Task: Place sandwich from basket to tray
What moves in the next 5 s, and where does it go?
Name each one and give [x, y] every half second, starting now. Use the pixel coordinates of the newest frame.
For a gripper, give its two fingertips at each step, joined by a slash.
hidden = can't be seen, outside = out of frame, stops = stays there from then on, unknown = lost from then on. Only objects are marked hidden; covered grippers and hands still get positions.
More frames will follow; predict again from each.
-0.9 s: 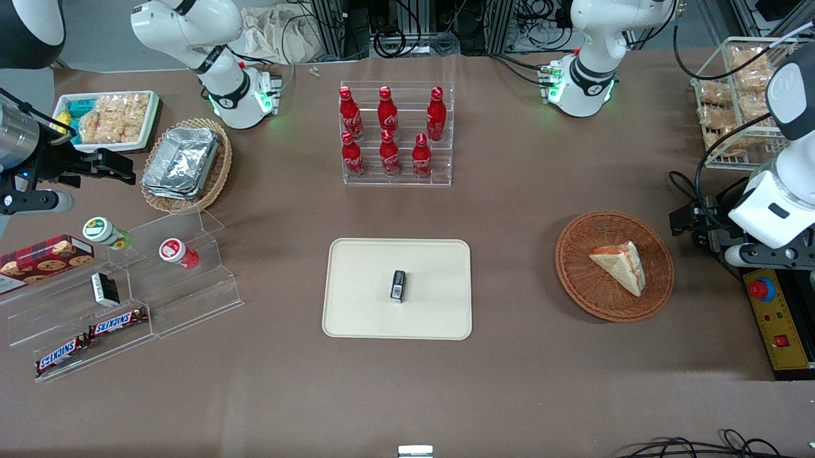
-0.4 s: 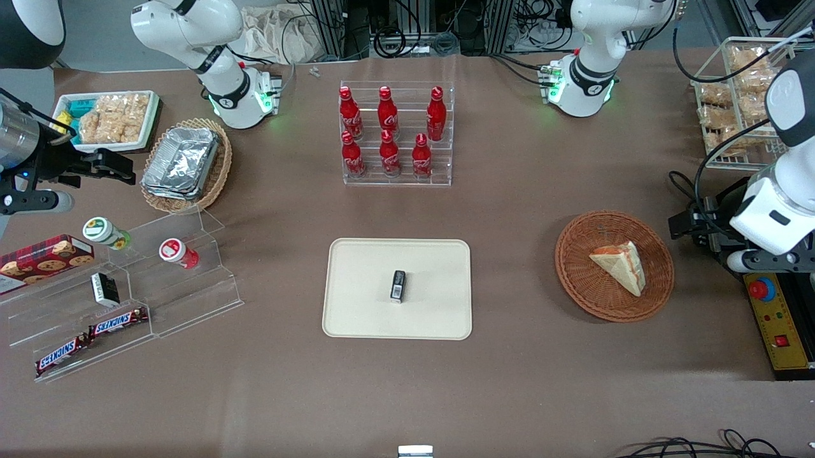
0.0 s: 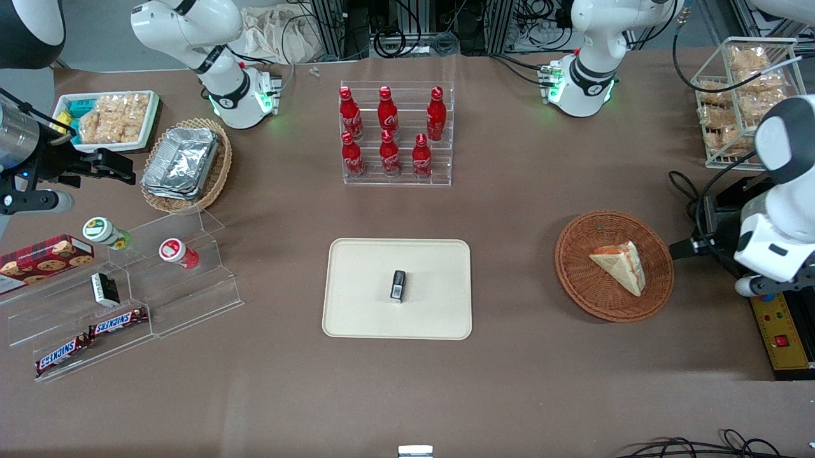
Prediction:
triangular sandwich: [620, 266] [620, 266] [620, 266] [620, 266] [620, 266] [624, 272] [653, 266] [661, 259] [619, 258] hidden hidden
gripper: [674, 263]/[717, 253] [647, 275]/[675, 251] [627, 275]/[650, 250] [618, 272]/[640, 248] [614, 273]/[632, 252] [620, 272]/[627, 263] [651, 268]/[656, 263] [680, 254]/[687, 249] [589, 249]/[597, 248] [494, 256]/[501, 255] [459, 283]/[466, 283]

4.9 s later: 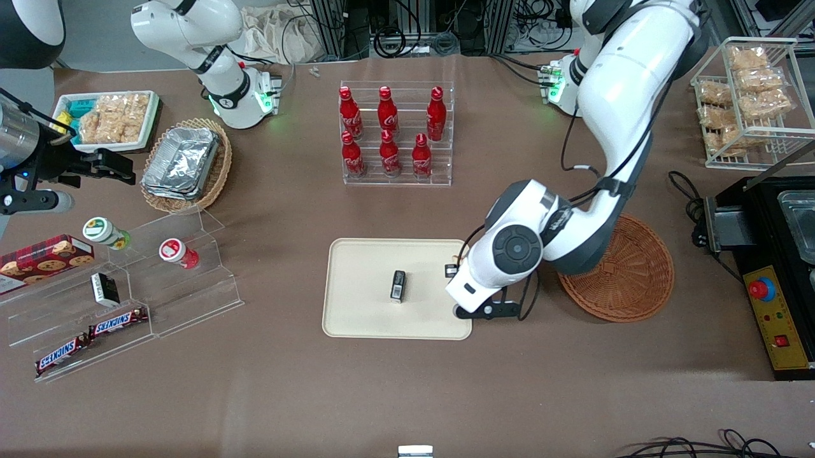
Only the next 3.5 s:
gripper: [464, 278]/[471, 278] [451, 286]/[457, 286] [443, 292]/[467, 291] [465, 302]/[505, 297] [551, 294]/[596, 283] [609, 273]/[656, 264] [657, 250]/[706, 245] unknown

